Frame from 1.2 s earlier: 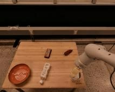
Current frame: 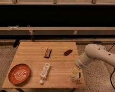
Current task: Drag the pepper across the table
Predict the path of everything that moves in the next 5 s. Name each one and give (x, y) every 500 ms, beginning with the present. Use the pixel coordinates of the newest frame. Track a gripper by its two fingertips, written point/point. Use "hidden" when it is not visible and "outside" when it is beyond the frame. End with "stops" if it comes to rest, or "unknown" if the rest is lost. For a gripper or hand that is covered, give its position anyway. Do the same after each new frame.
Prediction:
robot's right gripper: (74, 65)/(71, 77) (74, 65)/(71, 77) (74, 65)/(71, 77) (72, 62)/(71, 75) (64, 55)/(66, 66) (61, 51)/(64, 62) (62, 49)/(65, 59) (61, 49)/(64, 58) (62, 49)/(65, 58) (63, 52)/(65, 57) (64, 55)/(64, 56)

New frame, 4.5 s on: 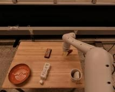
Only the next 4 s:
dark red pepper: (69, 53) (69, 53) (69, 54) (66, 56) (64, 58) (62, 60) (59, 63) (56, 65) (55, 67)
robot's right gripper: (63, 52)/(65, 57) (64, 55)/(64, 56) (63, 55)/(63, 56) (61, 56)/(62, 57) (59, 59)/(59, 60) (56, 62)/(56, 63) (53, 65)/(54, 66) (49, 68)/(53, 71) (47, 66)/(55, 73)

